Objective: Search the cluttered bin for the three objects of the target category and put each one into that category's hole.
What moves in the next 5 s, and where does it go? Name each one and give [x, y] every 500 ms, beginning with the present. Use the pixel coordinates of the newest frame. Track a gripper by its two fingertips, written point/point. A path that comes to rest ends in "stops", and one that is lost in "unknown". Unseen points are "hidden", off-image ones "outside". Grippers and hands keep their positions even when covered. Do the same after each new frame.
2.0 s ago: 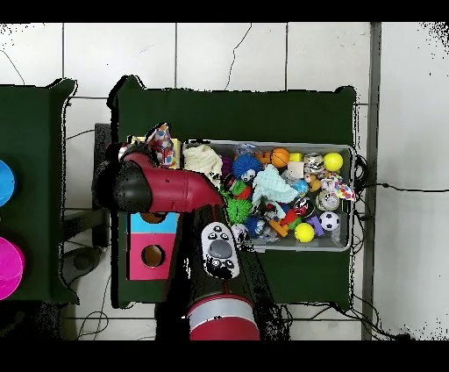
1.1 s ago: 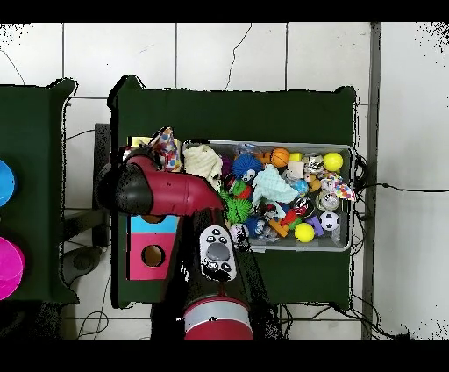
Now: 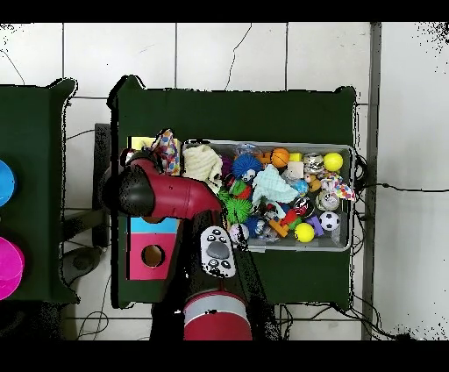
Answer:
gripper: [151, 149]/[151, 149] [148, 148]/[153, 149] [142, 148]/[157, 150] [140, 149]/[155, 152] [135, 150]/[150, 152] [143, 149]/[158, 152] [149, 150]/[165, 153] [146, 155]/[162, 158] [156, 158]/[156, 158] [158, 158]/[158, 158] [162, 158]/[162, 158]

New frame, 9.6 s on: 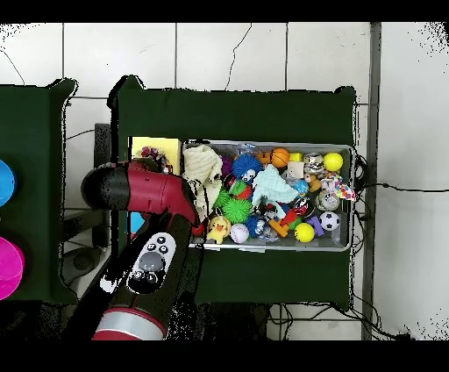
gripper: [164, 163]/[164, 163] [163, 161]/[163, 161] [159, 156]/[159, 156] [152, 142]/[152, 142] [147, 136]/[147, 136] [148, 134]/[148, 134] [149, 141]/[149, 141] [155, 151]/[155, 151] [159, 150]/[159, 150] [169, 144]/[169, 144] [171, 142]/[171, 142]

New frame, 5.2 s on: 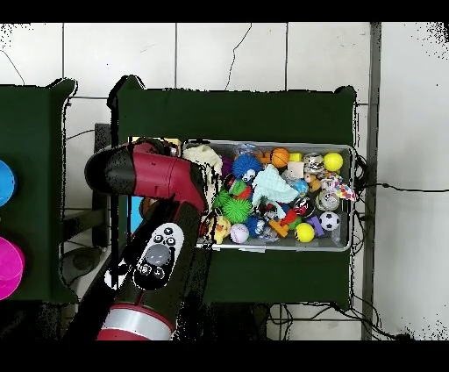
gripper: [171, 142]/[171, 142] [167, 139]/[167, 139] [152, 136]/[152, 136] [147, 145]/[147, 145] [148, 150]/[148, 150] [149, 150]/[149, 150] [151, 153]/[151, 153] [162, 163]/[162, 163] [162, 159]/[162, 159] [162, 153]/[162, 153] [153, 160]/[153, 160]

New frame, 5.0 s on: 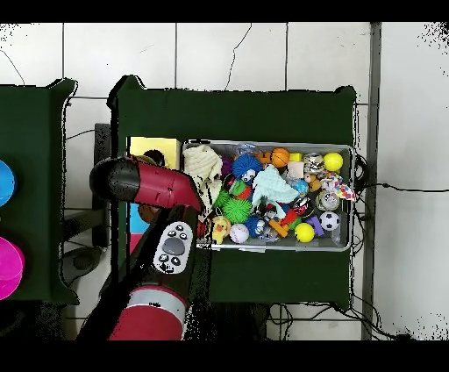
gripper: [154, 165]/[154, 165] [154, 168]/[154, 168] [150, 156]/[150, 156] [165, 141]/[165, 141] [204, 131]/[204, 131] [267, 126]/[267, 126] [309, 116]/[309, 116] [306, 109]/[323, 114] [299, 107]/[316, 111] [307, 116]/[323, 120] [318, 132]/[333, 136]

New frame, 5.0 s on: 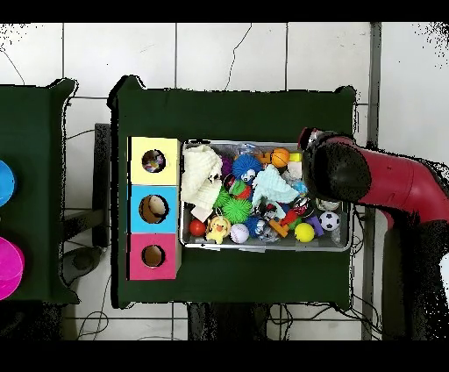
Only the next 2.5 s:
gripper: [318, 131]/[334, 135] [307, 139]/[322, 143] [314, 145]/[328, 149] [325, 151]/[339, 154] [314, 156]/[328, 159] [310, 162]/[324, 164]

